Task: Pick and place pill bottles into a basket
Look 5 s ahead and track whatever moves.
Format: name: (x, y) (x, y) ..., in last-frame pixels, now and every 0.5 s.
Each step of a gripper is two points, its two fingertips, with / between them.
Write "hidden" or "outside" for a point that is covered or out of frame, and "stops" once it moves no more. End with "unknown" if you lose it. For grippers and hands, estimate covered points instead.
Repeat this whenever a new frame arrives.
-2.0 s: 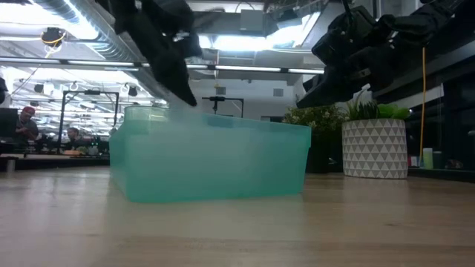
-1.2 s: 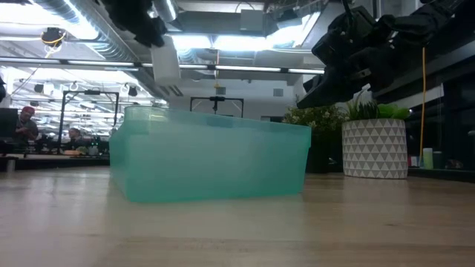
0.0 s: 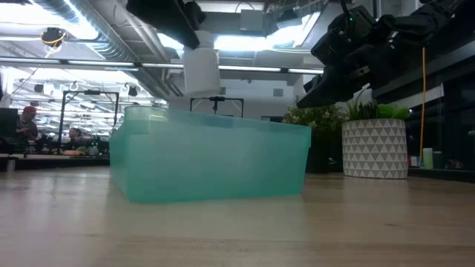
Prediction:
white pill bottle: (201, 65) (203, 90) (205, 115) (204, 137) (206, 143) hidden hidden hidden hidden hidden hidden
robot's left gripper: (207, 53)/(197, 46) (215, 70)/(204, 64) (215, 101)/(203, 97) (215, 119)/(203, 118) (215, 126)/(204, 125) (213, 130)/(200, 129) (213, 135)/(200, 134) (215, 133)/(202, 132) (217, 132)/(204, 132) (219, 131)/(201, 131) (211, 104)/(195, 102)

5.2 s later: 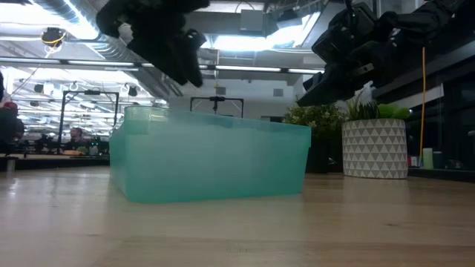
robot's left gripper: (200, 88)/(185, 86) (164, 69)/(163, 69) (154, 74)/(154, 74) (144, 73)/(144, 73) (140, 70)/(140, 70) (140, 73)/(140, 73) (136, 70)/(136, 70) stops
robot's right gripper: (301, 100)/(300, 101) (290, 91)/(290, 92) (289, 84)/(288, 84) (296, 70)/(296, 70) (315, 59)/(315, 60) (335, 61)/(335, 61) (349, 59)/(349, 59) (354, 64)/(354, 64) (353, 83)/(353, 83) (353, 85)/(353, 85) (361, 69)/(360, 70)

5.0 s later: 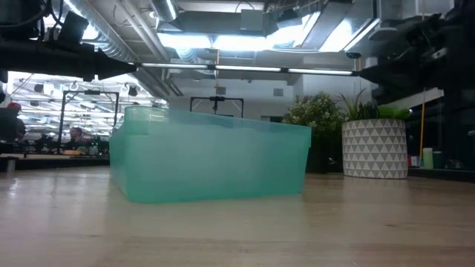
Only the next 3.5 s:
robot's right gripper: (362, 70)/(361, 70) (388, 57)/(387, 57) (396, 52)/(395, 52) stops

